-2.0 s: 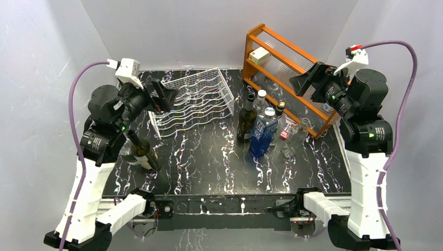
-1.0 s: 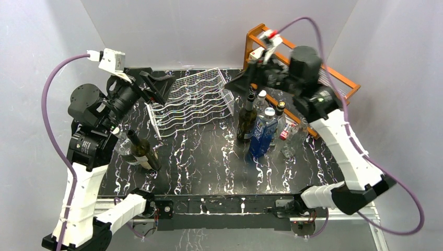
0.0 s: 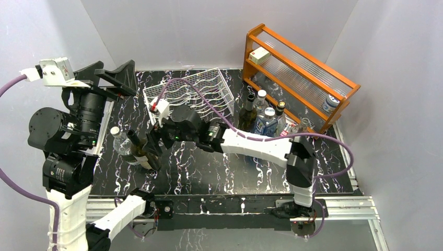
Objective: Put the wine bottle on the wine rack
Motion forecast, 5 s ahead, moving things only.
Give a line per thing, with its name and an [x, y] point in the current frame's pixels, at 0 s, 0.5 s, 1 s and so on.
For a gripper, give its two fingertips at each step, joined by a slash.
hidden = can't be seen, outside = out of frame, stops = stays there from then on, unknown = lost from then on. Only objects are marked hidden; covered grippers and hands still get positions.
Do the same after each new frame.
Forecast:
dark wine bottle with cream label: [144, 153] [144, 153] [144, 153] [144, 158] [172, 155] [193, 146] [198, 143] [203, 140] [202, 141] [200, 138] [199, 135]
robot's left gripper: [102, 61]/[132, 59] [105, 62]/[135, 58] [102, 63]/[131, 58] [103, 65]/[132, 60] [123, 74]/[151, 72] [156, 107]/[178, 110] [179, 122]/[193, 138] [192, 132]/[202, 146] [202, 136]/[205, 151] [204, 136]/[206, 149] [204, 131]/[206, 145]
robot's right gripper: [143, 149]/[154, 134] [130, 142]/[140, 129] [127, 144]/[135, 132] [131, 142]/[136, 136] [166, 138]/[170, 132] [188, 126]/[193, 121] [203, 113]/[209, 110] [202, 115]/[208, 112] [201, 114]/[207, 111] [203, 110]/[208, 107] [203, 109]/[211, 105]

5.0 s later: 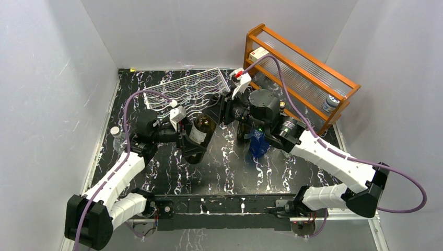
dark wine bottle with cream label: [199, 136] [200, 124] [195, 112] [190, 109] [186, 106] [185, 105] [185, 104] [186, 104] [187, 104] [195, 101] [196, 106]
robot's left gripper: [205, 135]/[206, 148] [200, 119]/[205, 136] [188, 100]/[196, 118] [182, 91]/[189, 108] [183, 93]/[189, 109] [187, 93]/[190, 108] [188, 91]/[190, 106] [188, 91]/[189, 106] [186, 89]/[188, 108] [175, 97]/[183, 118] [143, 84]/[168, 93]
robot's right gripper: [203, 109]/[209, 107] [206, 106]/[220, 98] [213, 97]/[229, 88] [211, 108]/[228, 99] [209, 122]/[225, 109] [206, 129]/[218, 117] [202, 133]/[212, 123] [205, 129]/[211, 125] [206, 130]/[212, 126] [214, 127]/[221, 124] [216, 138]/[221, 134]

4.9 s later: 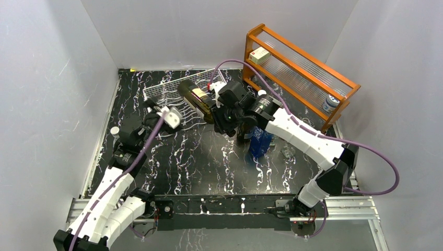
dark wine bottle with cream label: [197, 101] [192, 127] [191, 144] [184, 144] [176, 141] [171, 133] [166, 125] [164, 122] stops
robot's left gripper: [161, 95]/[179, 112] [138, 83]/[164, 89] [149, 100]/[173, 102] [154, 103]/[176, 104] [156, 105]/[178, 106] [154, 104]/[177, 106] stops
robot's right gripper: [216, 129]/[222, 125] [214, 151]/[219, 146] [210, 173]/[216, 168] [201, 172]/[206, 169] [194, 168]/[201, 166] [187, 166]/[193, 164] [179, 158]/[185, 156] [170, 149]/[176, 148] [168, 144]/[174, 143] [165, 144]/[171, 143] [160, 141]/[173, 140]

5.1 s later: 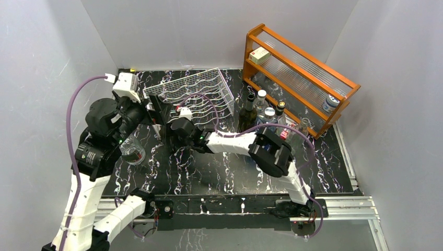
olive wine bottle with silver neck: [246, 121] [246, 121] [246, 121] [246, 121] [246, 121] [244, 120] [238, 123] [226, 133] [218, 148] [215, 149] [210, 149]
robot's left gripper: [149, 100]/[172, 103] [143, 99]/[167, 103] [143, 98]/[167, 104] [152, 99]/[174, 104] [156, 101]/[177, 107] [160, 104]/[180, 109] [177, 114]/[194, 120] [199, 133]/[211, 142] [207, 142]/[216, 152] [214, 150]/[219, 163] [216, 151]/[218, 164]
robot's right gripper: [164, 141]/[180, 139] [173, 127]/[189, 122] [213, 99]/[232, 94] [238, 94]/[258, 92] [241, 98]/[252, 96] [244, 98]/[250, 96] [236, 104]/[242, 101] [226, 113]/[231, 110] [220, 121]/[226, 118] [218, 120]/[223, 118] [216, 117]/[221, 115]

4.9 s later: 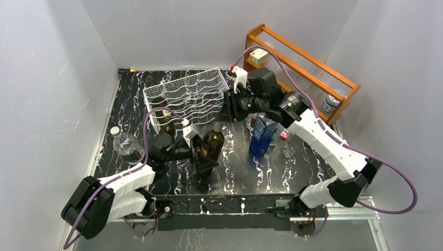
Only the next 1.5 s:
olive wine bottle with silver neck: [210, 148] [209, 150] [209, 143] [206, 123]
robot's left gripper: [215, 149]/[219, 163] [215, 151]/[218, 163] [213, 140]/[218, 153] [201, 113]/[209, 129]
robot's right gripper: [216, 118]/[221, 116] [215, 116]/[220, 114] [217, 114]/[229, 107] [221, 108]/[235, 98]

